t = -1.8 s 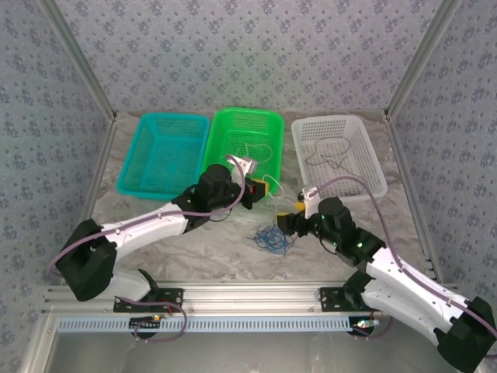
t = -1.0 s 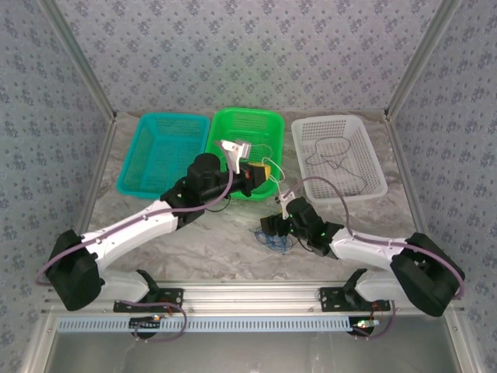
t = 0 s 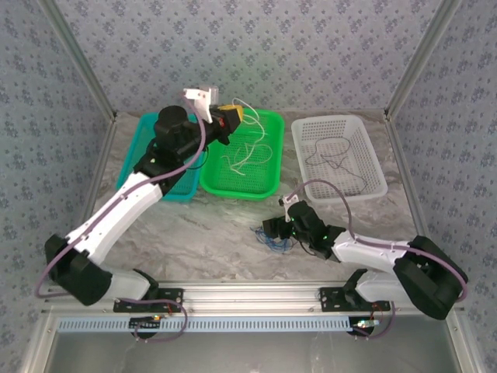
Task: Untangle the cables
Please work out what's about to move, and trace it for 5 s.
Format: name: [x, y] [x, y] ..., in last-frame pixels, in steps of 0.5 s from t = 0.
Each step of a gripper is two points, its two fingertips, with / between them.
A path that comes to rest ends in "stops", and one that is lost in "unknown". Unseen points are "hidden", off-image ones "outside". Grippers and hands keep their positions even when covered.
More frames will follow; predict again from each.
white cable: [248, 135] [249, 143] [249, 151] [249, 158] stops
dark purple cable: [275, 238] [275, 236] [274, 235] [275, 234] [280, 233] [280, 233] [279, 231] [276, 227] [274, 225] [275, 223] [278, 218]
blue cable: [274, 240] [274, 239] [273, 237] [273, 236] [278, 236] [276, 236] [273, 232] [271, 231] [271, 231] [273, 231] [276, 230]
robot's left gripper: [240, 108]/[240, 108] [231, 141]/[252, 138] [229, 158]/[253, 161] [252, 205]/[265, 218] [265, 224]/[272, 235] [269, 227]/[270, 228] [273, 217]/[273, 217] [273, 214]/[273, 214] [270, 215]/[270, 215] [271, 213]/[271, 213] [261, 209]/[272, 222]
robot's right gripper: [266, 221]/[284, 215] [273, 220]/[292, 214] [277, 227]/[293, 222] [283, 227]/[300, 222] [295, 221]/[314, 220] [312, 212]/[333, 216] [313, 207]/[333, 210] [286, 226]/[305, 223] [283, 218]/[302, 215] [280, 214]/[296, 210] [287, 204]/[287, 204]

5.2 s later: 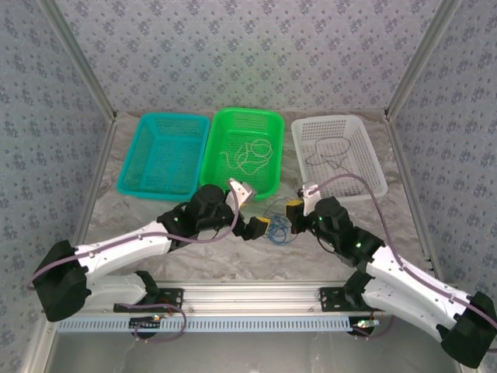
dark purple cable: [280, 215] [278, 217] [277, 219] [277, 217] [278, 214] [279, 210] [276, 196] [275, 185] stops
robot's left gripper: [251, 202]/[269, 221] [256, 197]/[271, 213] [263, 206]/[270, 213] [273, 206]/[273, 206] [271, 200]/[271, 200] [263, 196]/[263, 196] [259, 180]/[259, 180] [252, 166]/[252, 166] [248, 162]/[248, 162] [253, 161]/[253, 161] [254, 160]/[254, 160]
robot's right gripper: [286, 205]/[287, 205] [281, 212]/[281, 212] [280, 212]/[281, 212] [277, 212]/[284, 208] [279, 208]/[289, 205] [282, 216]/[290, 214] [287, 224]/[297, 223] [289, 224]/[303, 223] [286, 225]/[306, 223] [274, 224]/[296, 212] [253, 215]/[274, 195]

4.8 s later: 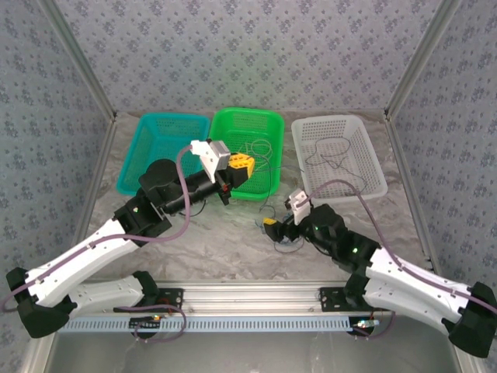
dark purple cable: [273, 182] [273, 184] [290, 179] [318, 152] [343, 134] [345, 126] [343, 135] [341, 149] [339, 157] stops
robot's left gripper: [253, 161]/[253, 161] [252, 159]/[252, 159] [212, 155]/[227, 167] [233, 174]/[251, 187] [270, 203]/[281, 215] [283, 205]/[293, 217] [256, 201]/[271, 213] [241, 202]/[259, 214] [238, 205]/[258, 215] [241, 203]/[260, 213] [250, 180]/[269, 191]
robot's right gripper: [265, 218]/[287, 201] [250, 204]/[259, 194] [283, 155]/[283, 154] [297, 126]/[298, 125] [312, 111]/[313, 110] [336, 106]/[337, 106] [333, 139]/[341, 140] [329, 150]/[357, 151] [328, 168]/[349, 169] [320, 154]/[334, 163] [319, 167]/[345, 168]

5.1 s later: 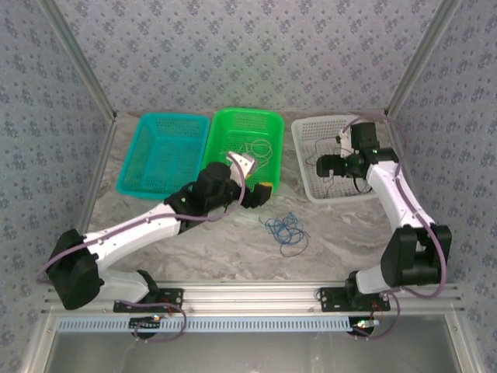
dark purple cable: [339, 159] [335, 162] [334, 161] [337, 160] [338, 159] [339, 158] [339, 157] [336, 152] [332, 149] [330, 145] [328, 145]
robot's left gripper: [252, 173]/[270, 185] [294, 154]/[299, 167] [290, 142]/[293, 154] [301, 163]/[303, 174] [322, 173]/[323, 188] [332, 170]/[335, 187] [338, 173]/[340, 182] [330, 160]/[330, 160] [316, 139]/[316, 139] [313, 135]/[313, 135] [310, 135]/[310, 135]
robot's right gripper: [321, 169]/[348, 169] [311, 176]/[337, 169] [310, 178]/[333, 170] [316, 165]/[337, 162] [318, 158]/[337, 161] [317, 154]/[335, 158] [318, 151]/[334, 157] [331, 154]/[348, 165] [340, 156]/[352, 172] [351, 148]/[359, 164] [363, 143]/[370, 161]

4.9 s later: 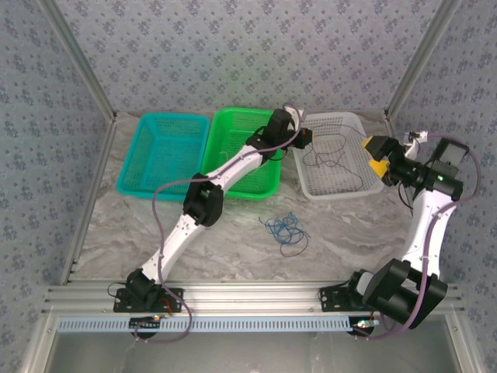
dark purple cable: [328, 145] [323, 151] [317, 158] [315, 161] stops
white basket: [335, 155] [331, 155] [323, 154] [321, 155] stops
robot's left gripper: [311, 135]/[311, 135] [308, 135]/[308, 135] [300, 133]/[319, 136] [309, 136]/[330, 142] [299, 116]/[323, 124] [239, 164]/[263, 170] [234, 175]/[257, 182] [234, 177]/[257, 184] [233, 179]/[256, 186] [233, 180]/[256, 188] [250, 193]/[269, 207]
robot's right gripper: [362, 144]/[369, 162] [373, 136]/[382, 154] [368, 135]/[380, 152] [356, 150]/[372, 165] [324, 181]/[342, 187] [300, 224]/[313, 225] [298, 220]/[310, 221] [304, 222]/[305, 222] [308, 220]/[309, 220] [304, 216]/[305, 216] [295, 205]/[296, 204]

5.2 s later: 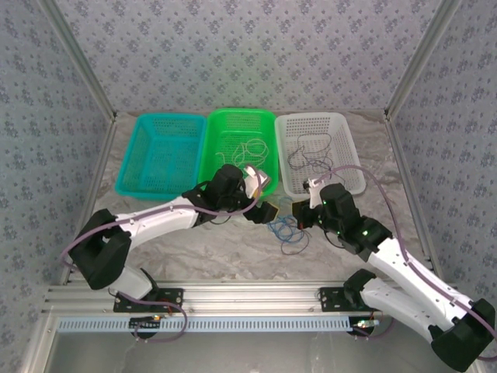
blue cable: [286, 218] [285, 218] [284, 217] [282, 208] [286, 194] [295, 179] [304, 165] [254, 139] [189, 153] [173, 159] [168, 160]
blue cable: [284, 228] [284, 229] [284, 229] [282, 224] [278, 220] [274, 218] [269, 216] stops
black cable: [294, 242] [294, 242] [294, 242] [292, 238] [289, 232] [287, 226] [285, 219] [287, 217] [286, 217] hidden hidden
robot's left gripper: [262, 195]/[277, 210] [276, 202]/[285, 214] [284, 207]/[284, 207] [283, 185]/[283, 185] [284, 174]/[284, 174] [291, 175]/[291, 175] [278, 166]/[278, 166] [239, 141]/[239, 141] [160, 147]/[163, 145] [158, 164]/[180, 152] [194, 185]/[219, 187]
robot's right gripper: [292, 205]/[293, 205] [291, 212]/[291, 211] [288, 213]/[300, 207] [292, 212]/[312, 205] [277, 209]/[298, 201] [267, 205]/[286, 198] [275, 223]/[287, 220] [282, 228]/[300, 224] [282, 232]/[301, 228] [278, 228]/[297, 224] [270, 222]/[289, 218]

